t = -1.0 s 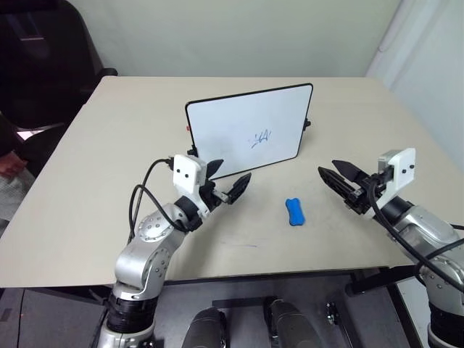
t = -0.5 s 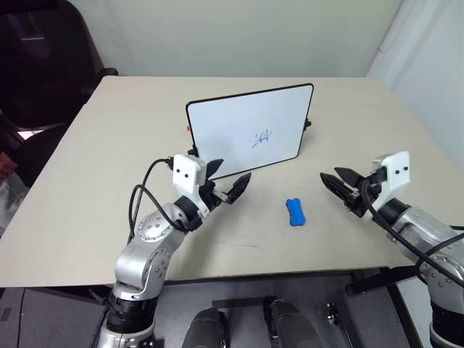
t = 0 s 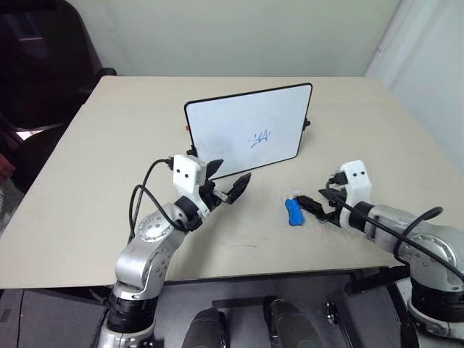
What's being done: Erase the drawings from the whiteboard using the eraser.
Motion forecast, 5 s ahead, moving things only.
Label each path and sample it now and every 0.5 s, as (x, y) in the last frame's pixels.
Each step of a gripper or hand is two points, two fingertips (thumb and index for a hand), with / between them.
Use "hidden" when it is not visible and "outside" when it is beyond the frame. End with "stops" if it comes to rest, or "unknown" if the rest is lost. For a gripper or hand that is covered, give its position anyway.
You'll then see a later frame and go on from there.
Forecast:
blue bone-shaped eraser: (295, 212) (295, 212) (295, 212) (301, 205) (302, 196) (297, 162) (276, 136) (266, 131) (256, 124) (256, 132) (259, 134)
right gripper: (297, 197)/(318, 191) (284, 215)/(307, 206) (288, 221)/(306, 212) (297, 216)/(309, 208) (301, 203)/(310, 197) (296, 173)/(305, 167) (275, 145)/(283, 141) (266, 141)/(275, 136) (258, 137)/(266, 131) (257, 143)/(266, 137) (260, 143)/(268, 137)
human hand: (14, 168)/(7, 178) (12, 165)/(5, 173) (11, 155)/(5, 163) outside outside outside (8, 147)/(2, 153) outside outside outside outside

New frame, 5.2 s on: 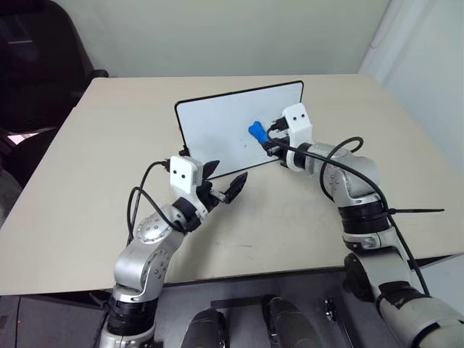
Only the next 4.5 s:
blue bone-shaped eraser: (260, 134) (263, 138) (264, 135) (266, 143) (258, 140) (240, 149) (247, 146) (254, 153) (271, 152) (294, 150)
right gripper: (261, 144)/(269, 137) (263, 148)/(272, 142) (265, 145)/(273, 138) (266, 152)/(275, 145) (260, 150)/(268, 143) (243, 159)/(250, 152) (249, 155)/(256, 148) (256, 163)/(264, 155) (271, 163)/(280, 156) (294, 159)/(302, 154)
human hand: outside outside outside outside (4, 56)/(9, 55) (5, 38)/(9, 34) (9, 28)/(15, 24) (4, 17)/(9, 11) outside outside

